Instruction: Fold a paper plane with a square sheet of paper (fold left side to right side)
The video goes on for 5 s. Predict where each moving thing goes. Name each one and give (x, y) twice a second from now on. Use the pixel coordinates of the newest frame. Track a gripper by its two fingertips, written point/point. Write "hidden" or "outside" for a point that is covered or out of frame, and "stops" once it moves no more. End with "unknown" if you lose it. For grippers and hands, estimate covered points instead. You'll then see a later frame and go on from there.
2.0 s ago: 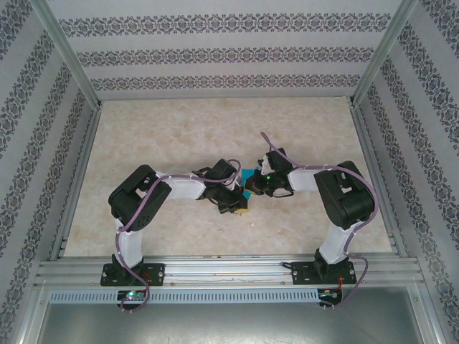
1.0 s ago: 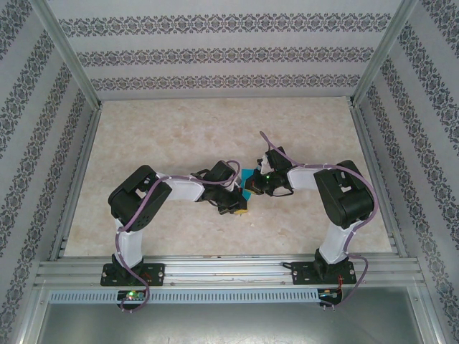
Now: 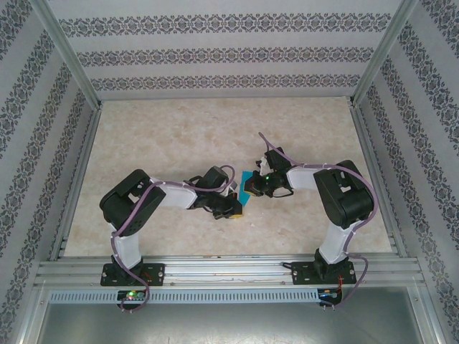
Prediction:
robot's left gripper: (242, 216)/(243, 216) (239, 218)/(240, 218) (247, 206)/(247, 206) (244, 211)/(245, 211) (240, 217)/(240, 216) (234, 222)/(235, 222) (243, 206)/(243, 206) (242, 209)/(242, 209) (242, 208)/(242, 208) (251, 195)/(251, 195) (246, 207)/(246, 207)

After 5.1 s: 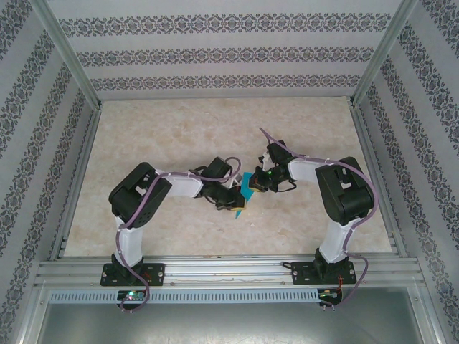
blue paper plane: (246, 189) (246, 189) (247, 188) (250, 186) (250, 186) (250, 186) (250, 186) (249, 181) (245, 168) (234, 167) (226, 177)
robot's left gripper: (245, 209)/(245, 209) (240, 218)/(240, 218) (235, 224)/(236, 224) (221, 192)/(222, 192) (180, 174)/(195, 175) (162, 181)/(180, 183) (162, 184)/(180, 187) (162, 184)/(181, 187) (157, 181)/(177, 180) (158, 178)/(176, 173) (164, 181)/(181, 176)
robot's right gripper: (250, 188)/(250, 188) (250, 188)/(250, 188) (251, 186)/(251, 186) (252, 171)/(263, 174) (240, 179)/(260, 184) (238, 175)/(251, 177) (245, 183)/(253, 185) (252, 188)/(252, 188) (254, 172)/(254, 172) (239, 170)/(239, 170) (233, 179)/(234, 180)

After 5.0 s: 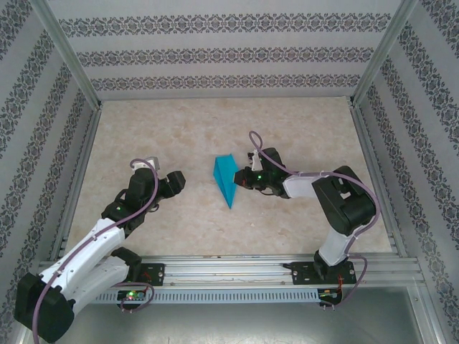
blue paper plane: (226, 177) (232, 178) (233, 178) (233, 178) (233, 178) (234, 178) (233, 179) (232, 175) (235, 163) (237, 150) (237, 147)
robot's right gripper: (233, 179)/(234, 179) (234, 180)/(240, 182) (240, 174)/(252, 176) (231, 184)/(243, 185) (229, 185)/(240, 185) (231, 188)/(236, 188) (232, 192)/(234, 192) (233, 191)/(233, 191) (238, 161)/(238, 161) (239, 154)/(240, 154) (239, 160)/(239, 160)

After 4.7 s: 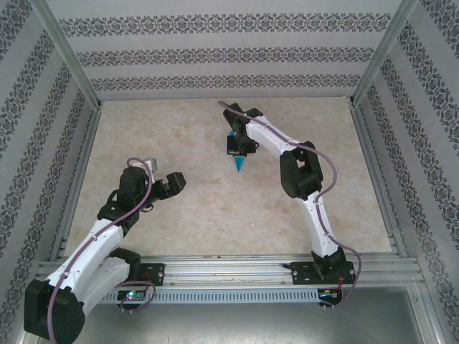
robot's left gripper: (163, 184)/(183, 178) (162, 186)/(182, 180) (162, 187)/(182, 181) (162, 185)/(182, 179) (162, 185)/(183, 179) (162, 185)/(183, 179) (161, 184)/(181, 178) (151, 180)/(171, 170) (147, 178)/(168, 168) (144, 177)/(165, 166) (137, 175)/(160, 165)
robot's right gripper: (239, 156)/(239, 156) (239, 160)/(239, 160) (236, 161)/(240, 161) (234, 161)/(241, 161) (235, 162)/(243, 163) (237, 161)/(245, 161) (238, 157)/(254, 156) (275, 164)/(301, 164) (303, 168)/(329, 173) (297, 160)/(322, 162) (295, 159)/(319, 159)

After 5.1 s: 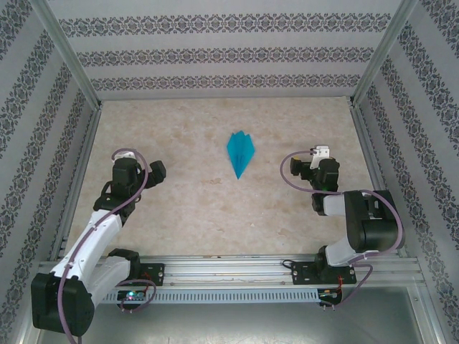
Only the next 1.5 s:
robot's left gripper: (134, 174)/(158, 166) (126, 174)/(152, 170) (138, 163)/(163, 164) (136, 162)/(160, 162)

